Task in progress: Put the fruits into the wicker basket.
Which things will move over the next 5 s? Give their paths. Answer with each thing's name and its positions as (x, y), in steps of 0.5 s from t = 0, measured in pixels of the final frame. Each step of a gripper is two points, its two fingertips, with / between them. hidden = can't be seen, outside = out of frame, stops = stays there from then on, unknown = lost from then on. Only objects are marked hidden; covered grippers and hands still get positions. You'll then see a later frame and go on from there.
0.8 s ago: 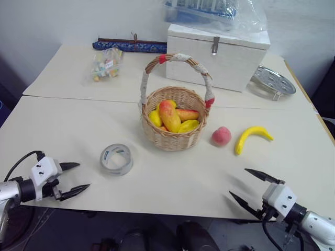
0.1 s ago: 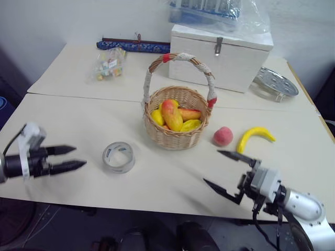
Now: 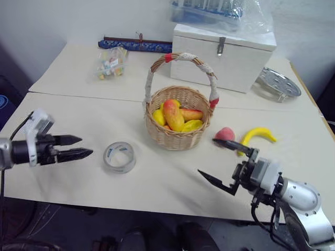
clear tape roll: (119, 157) (114, 162) (82, 143) (51, 124) (45, 119) (56, 126) (58, 130) (57, 131) stops
pink peach: (225, 136) (220, 133) (222, 134) (225, 135) (225, 135) (222, 134) (223, 133) (220, 131) (197, 125) (177, 120) (176, 122)
left gripper: (82, 139)/(94, 151) (113, 150)/(118, 157) (80, 130)/(84, 133) (48, 109)/(50, 109) (76, 117)/(79, 128) (127, 129)/(131, 155) (133, 134)/(138, 160) (133, 139)/(140, 164) (131, 135)/(138, 158) (130, 131)/(137, 154) (135, 131)/(141, 156)
right gripper: (212, 139)/(197, 169) (208, 130)/(191, 158) (221, 134)/(203, 160) (234, 139)/(215, 162) (265, 158)/(243, 176) (288, 149)/(264, 166) (253, 129)/(237, 144) (223, 121)/(213, 134) (204, 105)/(191, 121) (191, 94)/(174, 116) (234, 119)/(212, 134)

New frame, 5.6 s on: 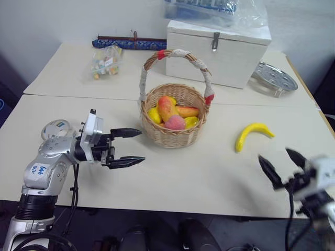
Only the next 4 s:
pink peach: (175, 124) (175, 124) (177, 124) (175, 124) (178, 124) (173, 124) (177, 126) (202, 126) (263, 107)
yellow banana: (252, 133) (252, 134) (251, 127) (198, 126) (175, 107) (166, 105) (170, 106) (203, 105) (276, 89)
wicker basket: (175, 106) (175, 105) (178, 105) (176, 104) (178, 103) (173, 103) (178, 104) (211, 105) (283, 93)
left gripper: (142, 132)/(146, 158) (145, 129)/(151, 154) (144, 127)/(151, 151) (140, 127)/(148, 151) (135, 123)/(146, 145) (129, 121)/(140, 142) (133, 121)/(144, 143) (141, 118)/(149, 141) (153, 119)/(157, 143)
right gripper: (285, 148)/(259, 155) (255, 130)/(238, 136) (251, 136)/(244, 139) (214, 138)/(209, 146) (188, 109)/(180, 123) (218, 88)/(206, 108) (201, 92)/(196, 105) (236, 104)/(234, 108) (311, 102)/(307, 106)

